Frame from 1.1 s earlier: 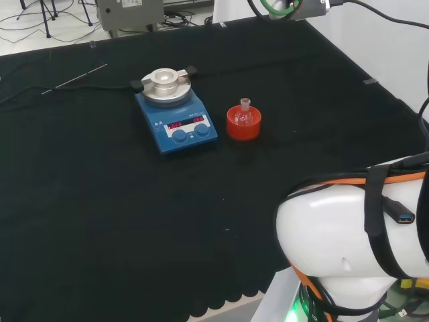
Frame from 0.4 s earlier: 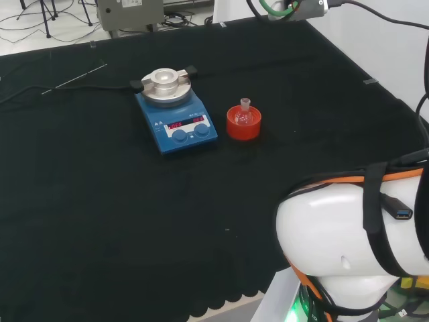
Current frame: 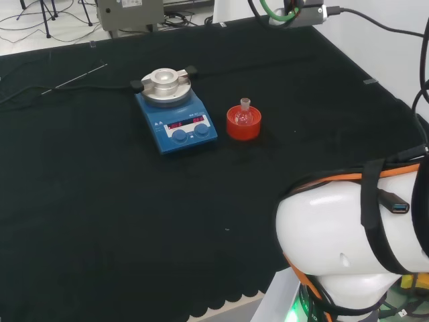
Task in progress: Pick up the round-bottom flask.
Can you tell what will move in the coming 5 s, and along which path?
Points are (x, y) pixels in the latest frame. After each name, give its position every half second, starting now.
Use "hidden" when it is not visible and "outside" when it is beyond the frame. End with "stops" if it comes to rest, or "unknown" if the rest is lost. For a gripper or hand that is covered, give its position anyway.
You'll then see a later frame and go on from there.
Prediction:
robot's hand: outside outside (229, 21) (231, 36) (237, 45) (244, 61) (247, 78) (247, 91) (248, 96) stops

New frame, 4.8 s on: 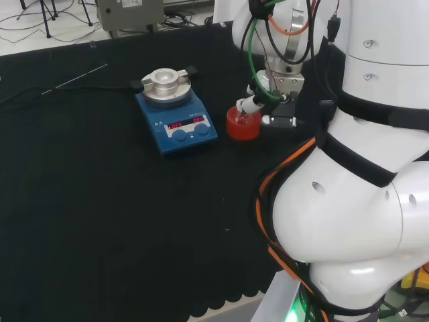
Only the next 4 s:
robot's hand: (247, 98) (247, 103) (247, 104) (245, 105) (247, 105) (245, 106) (243, 105) (245, 108) (245, 103)

